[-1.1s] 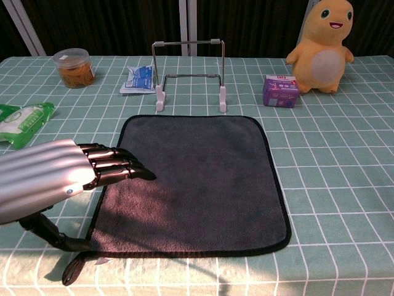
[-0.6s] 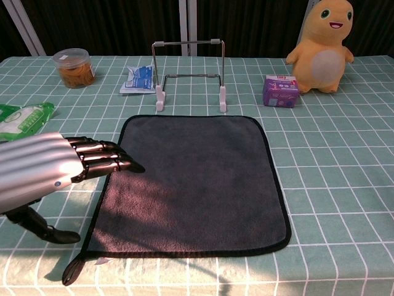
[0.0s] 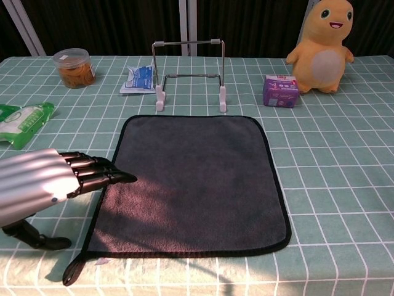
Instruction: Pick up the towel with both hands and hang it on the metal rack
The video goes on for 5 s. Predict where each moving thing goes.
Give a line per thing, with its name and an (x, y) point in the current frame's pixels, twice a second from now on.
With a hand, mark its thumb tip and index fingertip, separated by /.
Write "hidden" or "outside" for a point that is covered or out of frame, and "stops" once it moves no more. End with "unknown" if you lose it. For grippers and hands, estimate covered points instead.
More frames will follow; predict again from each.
grey and blue towel: (191, 183) (191, 182) (193, 182) (194, 181) (196, 178) (200, 171) (201, 164) (200, 161) (199, 159) (198, 155) (199, 136)
left robot hand: (70, 243)/(136, 179) (95, 247)/(152, 189) (112, 237)/(158, 193) (114, 213)/(129, 212) (129, 189)/(139, 186) (141, 154)/(152, 147) (144, 117)/(156, 117) (146, 105)/(160, 101) (144, 101)/(157, 96) (138, 101)/(151, 96) (122, 84)/(135, 81)
right robot hand: outside outside outside outside outside (368, 217)/(329, 132) (318, 245)/(276, 157) (281, 241)/(249, 165) (269, 228)/(249, 191) (274, 208)/(266, 197) (298, 157)/(292, 146)

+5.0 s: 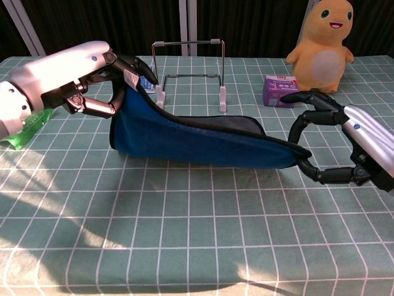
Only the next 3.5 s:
grey and blue towel: (199, 136) (217, 102) (218, 67) (193, 45) (187, 38) (187, 49) (187, 71) (187, 71)
left robot hand: (122, 84)/(135, 81) (126, 69)/(131, 55) (139, 32)/(140, 15) outside outside outside outside outside
right robot hand: (298, 157)/(292, 146) (324, 64)/(318, 51) outside outside outside outside outside outside

